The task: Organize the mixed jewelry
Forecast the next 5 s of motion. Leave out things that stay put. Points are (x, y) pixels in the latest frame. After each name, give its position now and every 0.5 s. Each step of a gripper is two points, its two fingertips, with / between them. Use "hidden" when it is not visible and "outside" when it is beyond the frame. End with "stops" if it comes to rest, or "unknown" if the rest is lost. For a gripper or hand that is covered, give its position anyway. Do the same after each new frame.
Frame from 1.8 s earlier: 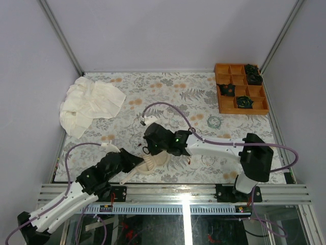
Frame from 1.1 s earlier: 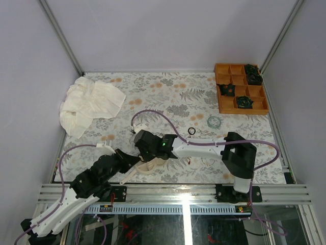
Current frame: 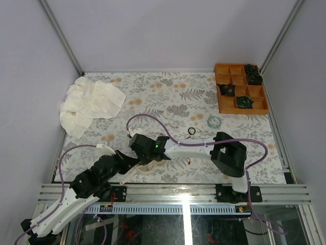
robot's left gripper: (140, 160)/(140, 160) (140, 160)/(140, 160) (140, 160)/(140, 160) (138, 161)/(141, 159) (135, 160)/(143, 154) (136, 153)/(144, 147) (134, 145)/(143, 140) (137, 147)/(146, 142) (140, 147)/(150, 142) (138, 148)/(149, 143) (138, 149)/(149, 144)
robot's right gripper: (143, 160)/(143, 160) (142, 161)/(144, 160) (142, 161)/(146, 158) (159, 156)/(164, 153) (188, 156)/(194, 153) (189, 153)/(195, 151) (191, 152)/(197, 149) (192, 137)/(195, 137) (186, 130)/(189, 129) (187, 131)/(191, 131) (187, 133)/(190, 132)

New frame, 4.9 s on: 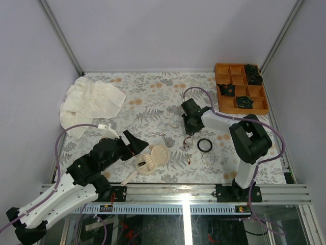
small black ring: (191, 132) hidden hidden (157, 155) hidden hidden hidden hidden hidden hidden (143, 167)
robot's left gripper: (138, 149)/(149, 144) (138, 150)/(149, 144) (138, 150)/(149, 145) (130, 148)/(138, 142) (127, 148)/(134, 142) (123, 149)/(130, 144) stops
robot's right gripper: (187, 133)/(191, 132) (190, 131)/(190, 131) (188, 123)/(188, 123) (165, 146)/(165, 146) (148, 163)/(148, 163) (142, 163)/(142, 163) (142, 165)/(142, 165) (142, 166)/(142, 166) (141, 170)/(143, 169) (138, 165)/(141, 164) (143, 165)/(144, 164)

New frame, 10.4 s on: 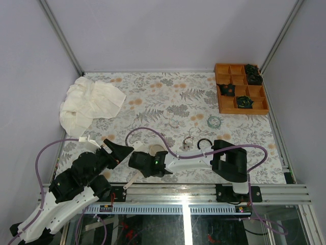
robot's left gripper: (127, 154)/(134, 148) (127, 154)/(134, 148) (128, 153)/(134, 148) (128, 153)/(134, 148) (128, 154)/(135, 148) (129, 154)/(135, 148) (128, 153)/(135, 147) (130, 152)/(135, 147) (122, 150)/(126, 145) stops

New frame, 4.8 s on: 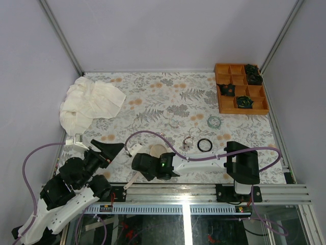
robot's left gripper: (120, 150)/(125, 145) (120, 150)/(125, 144) (121, 150)/(126, 144) (121, 150)/(126, 144) (121, 150)/(126, 144) (121, 150)/(126, 144) (121, 150)/(126, 144) (122, 150)/(127, 144) (123, 150)/(129, 144) (131, 145)/(141, 139) (138, 139)/(149, 134)
robot's right gripper: (146, 173)/(147, 172) (146, 171)/(147, 170) (143, 171)/(146, 167) (146, 175)/(150, 171) (149, 174)/(151, 171) (147, 172)/(149, 170) (147, 173)/(150, 170) (145, 173)/(151, 165) (167, 159)/(174, 154) (188, 154)/(194, 152) (186, 158)/(192, 156)

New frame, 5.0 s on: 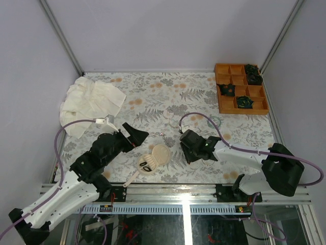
robot's left gripper: (138, 139)/(149, 133) (138, 139)/(148, 133) (138, 139)/(148, 133) (137, 138)/(147, 133) (137, 138)/(147, 133) (137, 138)/(147, 133) (138, 138)/(148, 133) (134, 136)/(144, 129) (130, 134)/(140, 128) (124, 129)/(132, 126) (121, 132)/(128, 129)
robot's right gripper: (186, 159)/(192, 156) (188, 159)/(191, 158) (190, 160)/(190, 160) (189, 152)/(189, 152) (188, 157)/(192, 155) (186, 160)/(190, 158) (186, 144)/(191, 142) (175, 123)/(178, 122) (155, 119)/(158, 118) (137, 128)/(140, 125) (131, 134)/(134, 131)

